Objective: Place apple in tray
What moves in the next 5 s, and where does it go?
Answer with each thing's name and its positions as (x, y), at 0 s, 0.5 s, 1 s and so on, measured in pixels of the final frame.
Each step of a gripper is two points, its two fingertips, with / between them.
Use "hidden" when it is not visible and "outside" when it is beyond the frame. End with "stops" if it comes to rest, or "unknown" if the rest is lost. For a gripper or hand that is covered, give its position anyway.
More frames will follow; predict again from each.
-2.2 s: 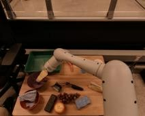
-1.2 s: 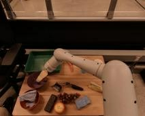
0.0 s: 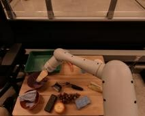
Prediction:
robot's right gripper: (39, 80)/(44, 70) (42, 80)/(46, 70) (46, 82)/(51, 71) (48, 87)/(51, 74) (51, 87)/(55, 75) (51, 88)/(56, 76) (63, 89)/(67, 77) (72, 95)/(75, 82) (73, 101)/(71, 87) (73, 101)/(70, 87) (72, 107)/(68, 91)

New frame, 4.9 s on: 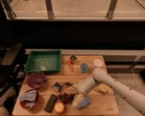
robot's right gripper: (72, 106)/(69, 90) (71, 108)/(66, 92) (67, 106)/(61, 90) (66, 107)/(60, 91) (65, 112)/(58, 96) outside/(58, 100) outside/(56, 102) outside/(55, 103) outside/(55, 103) (59, 113)/(57, 108) (59, 111)/(58, 110)

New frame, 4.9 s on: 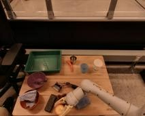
yellow-red apple: (60, 110) (61, 109) (64, 105) (67, 101) (69, 89) (70, 77) (70, 76) (68, 70) (65, 58) (60, 54) (60, 54)
robot's right gripper: (59, 111)/(58, 110) (59, 111)/(58, 110) (63, 105)/(62, 104) (64, 103)/(63, 102) (69, 90)/(68, 89) (68, 76)/(67, 75) (68, 76)/(67, 75) (67, 71)/(67, 70) (64, 59)/(63, 58) (59, 54)/(59, 53) (59, 54)/(59, 54)

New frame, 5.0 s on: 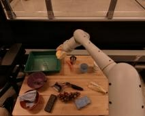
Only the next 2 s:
yellow-red apple: (60, 54) (52, 57) (50, 60) (50, 62) (50, 62)
robot's right gripper: (59, 54)/(59, 54) (50, 56)/(50, 56) (48, 62)/(48, 57) (49, 67)/(49, 57) (49, 67)/(49, 57)

